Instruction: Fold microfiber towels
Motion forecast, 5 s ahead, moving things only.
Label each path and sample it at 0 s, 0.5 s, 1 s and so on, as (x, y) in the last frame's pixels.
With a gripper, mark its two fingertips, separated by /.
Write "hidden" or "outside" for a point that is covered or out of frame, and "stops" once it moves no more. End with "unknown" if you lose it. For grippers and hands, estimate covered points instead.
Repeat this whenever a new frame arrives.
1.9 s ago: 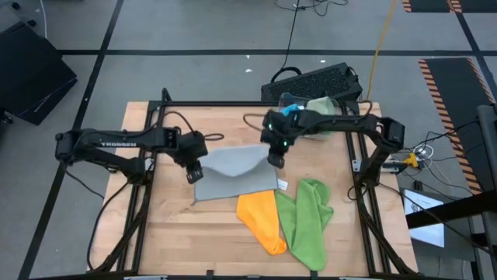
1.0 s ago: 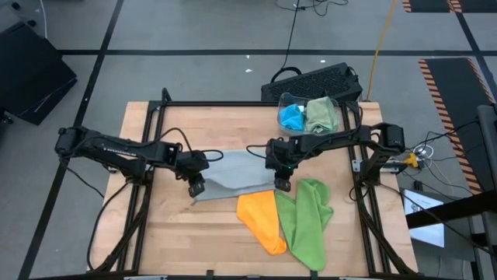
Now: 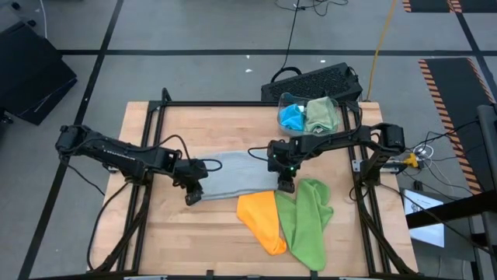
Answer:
robot's left gripper: (201, 189)/(202, 193) (190, 193)/(195, 197) (189, 194)/(196, 193) (191, 196)/(200, 194) (195, 195)/(199, 194) (199, 194)/(199, 194) (192, 186)/(192, 186) (193, 190)/(193, 190) (192, 191)/(193, 191) (193, 195)/(198, 196) (184, 192)/(190, 194)
robot's right gripper: (278, 189)/(279, 184) (283, 188)/(284, 182) (282, 183)/(284, 179) (282, 170)/(283, 165) (282, 161)/(283, 157) (277, 158)/(277, 153) (247, 140)/(248, 137) (209, 139)/(211, 135) (203, 144)/(205, 140) (207, 152)/(209, 147) (218, 162)/(220, 156)

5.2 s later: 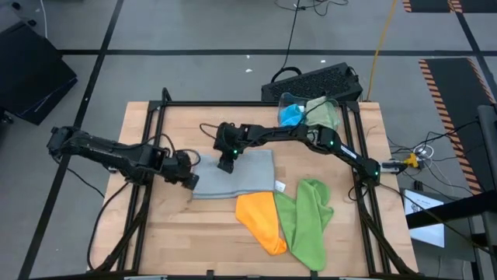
robot's left gripper: (186, 181)/(192, 184) (196, 156)/(204, 165) (198, 169)/(200, 171) (206, 170)/(206, 170) (209, 174)/(209, 174) (209, 177)/(209, 177) (208, 179)/(208, 179) (182, 200)/(189, 205) (183, 203)/(193, 204) (190, 194)/(199, 195) (199, 197)/(205, 199)
robot's right gripper: (218, 167)/(220, 163) (221, 174)/(221, 173) (221, 173)/(222, 170) (217, 157)/(218, 150) (210, 168)/(208, 161) (209, 175)/(206, 170) (210, 177)/(210, 177) (208, 177)/(208, 177) (208, 176)/(208, 176) (209, 175)/(209, 175) (209, 169)/(209, 169)

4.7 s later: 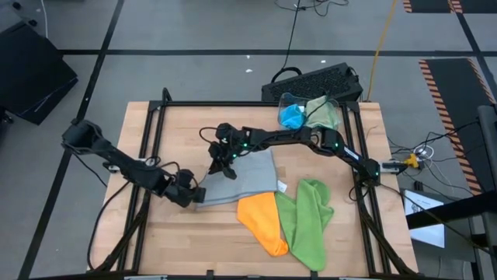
grey microfiber towel: (238, 178) (238, 178) (238, 177) (231, 178) (216, 182) (214, 169) (221, 147) (225, 148) (228, 149) stops
orange microfiber towel: (262, 222) (262, 222) (262, 222) (259, 223) (251, 224) (245, 223) stops
robot's left gripper: (194, 195)/(203, 197) (200, 197)/(204, 198) (203, 198)/(203, 198) (209, 193)/(209, 193) (187, 191)/(187, 191) (188, 151)/(188, 151) (197, 126)/(197, 126) (202, 119)/(202, 119) (207, 136)/(207, 137) (207, 152)/(207, 152) (212, 157)/(212, 157)
robot's right gripper: (208, 173)/(208, 173) (209, 165)/(209, 165) (209, 164)/(209, 164) (213, 155)/(213, 155) (230, 171)/(230, 171) (222, 134)/(222, 134) (232, 120)/(232, 120) (239, 118)/(239, 118) (242, 136)/(242, 136) (243, 150)/(243, 149) (246, 155)/(246, 155)

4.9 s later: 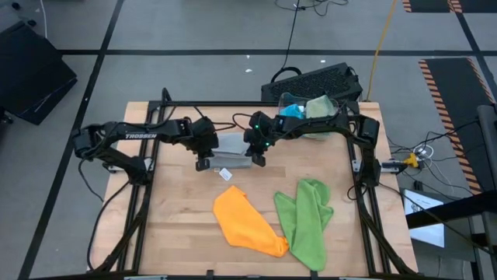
grey microfiber towel: (228, 151) (229, 152) (229, 152) (230, 153) (230, 154) (232, 158) (233, 160) (236, 163) (234, 167) (233, 163) (232, 169)
robot's left gripper: (212, 156)/(212, 156) (210, 152)/(211, 157) (214, 147)/(216, 152) (218, 130)/(221, 139) (213, 138)/(215, 144) (216, 148)/(216, 149) (220, 150)/(220, 151) (224, 158)/(224, 158) (224, 158)/(224, 158) (222, 150)/(222, 151) (219, 156)/(219, 157)
robot's right gripper: (246, 155)/(246, 155) (247, 159)/(247, 156) (248, 157)/(250, 151) (257, 150)/(260, 144) (265, 144)/(267, 139) (252, 135)/(254, 130) (249, 141)/(250, 133) (249, 143)/(248, 135) (250, 150)/(248, 142) (252, 145)/(252, 144) (251, 157)/(251, 157)

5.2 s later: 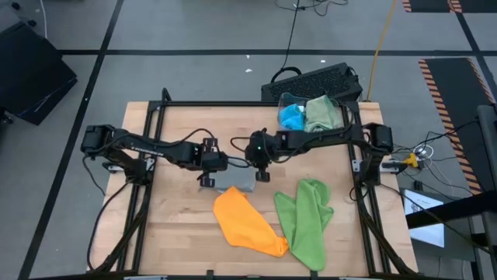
robot's left gripper: (217, 162)/(217, 163) (216, 153)/(216, 153) (214, 166)/(214, 167) (214, 158)/(214, 159) (215, 158)/(215, 159) (215, 178)/(215, 180) (213, 184)/(215, 196) (207, 175)/(212, 181) (208, 176)/(216, 183) (215, 182)/(216, 185) (227, 177)/(227, 177)
robot's right gripper: (249, 164)/(249, 164) (253, 151)/(253, 151) (249, 164)/(249, 163) (254, 151)/(254, 151) (251, 151)/(252, 151) (252, 172)/(252, 171) (252, 181)/(253, 175) (261, 176)/(263, 169) (260, 176)/(262, 169) (261, 176)/(263, 170) (261, 168)/(264, 163)

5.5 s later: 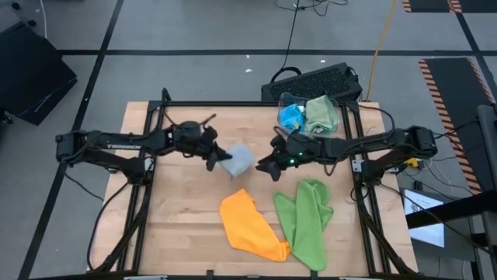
grey microfiber towel: (236, 159) (237, 140) (250, 121) (276, 97) (284, 83) (286, 82) (276, 72) (277, 81) (281, 84) (280, 82) (279, 79)
robot's left gripper: (231, 158)/(231, 158) (230, 135)/(230, 136) (242, 114)/(242, 114) (269, 93)/(270, 93) (278, 76)/(279, 77) (280, 78)/(280, 78) (273, 64)/(273, 64) (272, 71)/(272, 72) (275, 74)/(275, 74) (276, 70)/(276, 70) (275, 67)/(274, 67)
robot's right gripper: (256, 167)/(259, 163) (260, 158)/(263, 152) (275, 129)/(279, 124) (290, 114)/(292, 117) (297, 92)/(295, 101) (295, 73)/(287, 86) (294, 88)/(291, 99) (303, 83)/(307, 77) (293, 93)/(299, 79) (277, 89)/(285, 77) (270, 79)/(273, 75)

